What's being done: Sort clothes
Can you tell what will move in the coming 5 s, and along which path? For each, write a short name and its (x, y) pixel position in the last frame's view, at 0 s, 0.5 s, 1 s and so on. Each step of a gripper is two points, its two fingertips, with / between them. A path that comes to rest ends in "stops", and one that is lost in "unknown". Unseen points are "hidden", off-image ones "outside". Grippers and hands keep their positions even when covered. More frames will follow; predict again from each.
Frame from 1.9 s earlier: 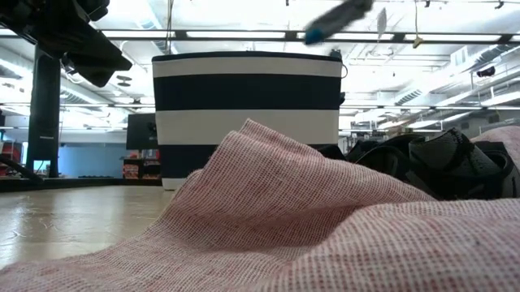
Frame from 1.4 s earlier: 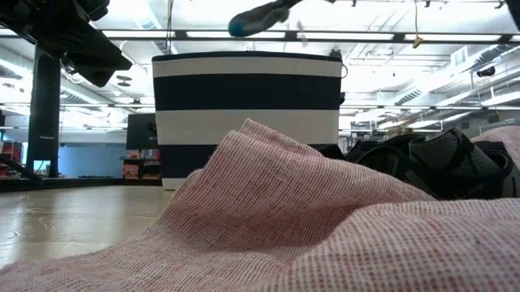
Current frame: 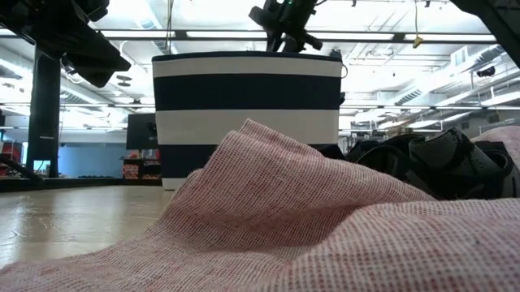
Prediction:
black underwear: (424, 167) (424, 167) (424, 167) (424, 167) (424, 167) (425, 167) (428, 167) (431, 165) (418, 148) (379, 91) (307, 29)
pink button-up shirt: (318, 225) (318, 225) (318, 225) (318, 225) (318, 225) (318, 225) (318, 225) (318, 225) (322, 227) (337, 235) (340, 237)
robot's left gripper: (128, 67)/(117, 56) (130, 61)/(120, 49) (136, 48)/(126, 35) (136, 48)/(126, 35) (136, 48)/(126, 35) (136, 48)/(126, 35) (136, 48)/(126, 35) (136, 49)/(126, 36) (136, 49)/(126, 36) (136, 49)/(126, 36) (138, 55)/(128, 44)
robot's right gripper: (267, 63)/(277, 67) (294, 38)/(304, 43) (308, 6)/(320, 14) outside/(346, 1) (360, 56)/(404, 70) (372, 133)/(425, 147) (368, 183)/(413, 189) (384, 189)/(390, 190) (379, 136)/(380, 136) (368, 29)/(369, 29) outside

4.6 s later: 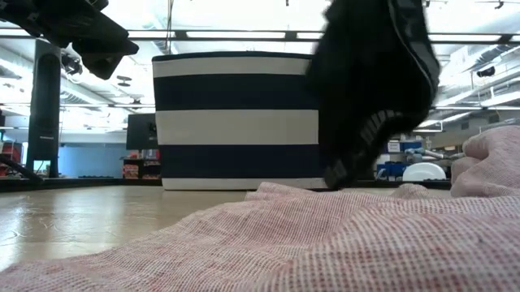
black underwear: (371, 79) (291, 16) (282, 16) (244, 41) hidden hidden hidden hidden hidden hidden hidden
robot's left gripper: (136, 49)/(126, 37) (137, 56)/(128, 45) (138, 56)/(129, 46) (145, 60)/(140, 52) (147, 62)/(142, 53) (146, 65)/(142, 56) (146, 65)/(142, 56) (146, 65)/(142, 57) (145, 64)/(140, 55) (142, 62)/(136, 52) (138, 61)/(131, 50)
robot's right gripper: (357, 9)/(357, 9) outside outside (247, 4)/(247, 4) (230, 93)/(230, 93) (241, 140)/(241, 140) (233, 113)/(238, 118) (240, 74)/(250, 86) (279, 30)/(289, 41) outside/(332, 2) outside

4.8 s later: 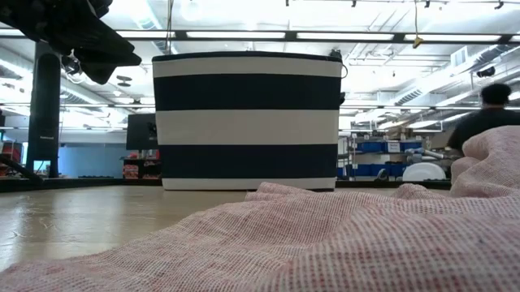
pink button-up shirt: (340, 237) (340, 237) (340, 237) (340, 237) (340, 237) (341, 238) (338, 235) (339, 206) (360, 137) (333, 108) (302, 97)
robot's left gripper: (139, 61)/(132, 51) (138, 62)/(131, 51) (136, 61)/(128, 50) (135, 62)/(126, 50) (132, 59)/(123, 47) (138, 46)/(128, 32) (139, 45)/(131, 31) (139, 47)/(130, 33) stops
robot's right gripper: outside outside outside outside outside outside outside (462, 98)/(462, 99) outside outside outside

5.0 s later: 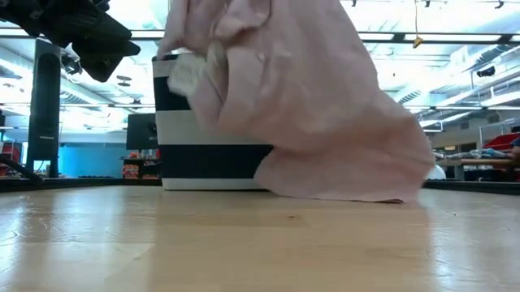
pink button-up shirt: (302, 97) (310, 83) (296, 96) (292, 101) (289, 104) (289, 105) (289, 105) (289, 105) (289, 105) (289, 105) (280, 106)
robot's left gripper: (137, 50)/(129, 37) (143, 54)/(137, 43) (146, 54)/(140, 44) (145, 57)/(139, 47) (143, 60)/(138, 51) (143, 62)/(137, 53) (143, 63)/(137, 53) (142, 63)/(137, 54) (142, 65)/(136, 55) (138, 71)/(132, 62) (132, 70)/(124, 60)
robot's right gripper: outside outside (242, 6)/(242, 7) (258, 80)/(258, 81) (266, 130)/(266, 131) (263, 111)/(267, 113) (265, 65)/(278, 76) (283, 8)/(294, 22) (335, 6)/(349, 14) (356, 59)/(370, 63) (322, 114)/(333, 117)

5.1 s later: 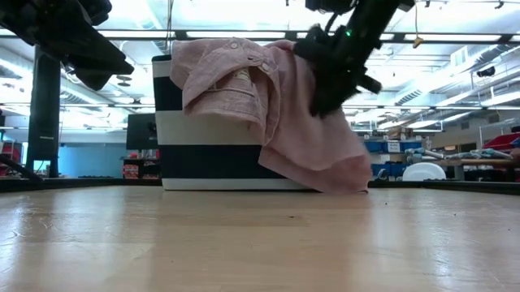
pink button-up shirt: (278, 106) (252, 79) (254, 58) (254, 44) (242, 62) (236, 76) (237, 83) stops
robot's left gripper: (131, 70)/(123, 59) (132, 71)/(124, 60) (133, 69)/(125, 58) (136, 70)/(130, 60) (139, 71)/(133, 62) (138, 72)/(133, 63) (138, 72)/(133, 63) (138, 73)/(133, 64) (138, 72)/(132, 63) (139, 70)/(133, 60) (132, 69)/(124, 58)
robot's right gripper: (314, 114)/(321, 116) (258, 36)/(259, 36) outside outside (248, 15)/(248, 15) (246, 92)/(246, 92) (255, 136)/(255, 136) (248, 104)/(252, 108) (258, 60)/(267, 71) (259, 18)/(267, 32) outside

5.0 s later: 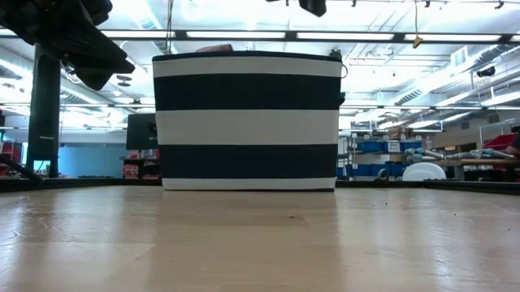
robot's left gripper: (132, 69)/(124, 58) (130, 46)/(117, 33) (127, 40)/(116, 30) (132, 54)/(122, 45) (132, 51)/(124, 42) (126, 67)/(117, 59) (132, 74)/(123, 66) (131, 74)/(122, 67) (131, 73)/(121, 66) stops
robot's right gripper: outside outside/(310, 17) (290, 17)/(290, 47) (301, 6)/(299, 33) (296, 26)/(295, 48) (334, 23)/(330, 45) (351, 37)/(345, 56) (361, 52)/(356, 68) (385, 81)/(377, 94) (390, 87)/(384, 98) (408, 100)/(400, 110)

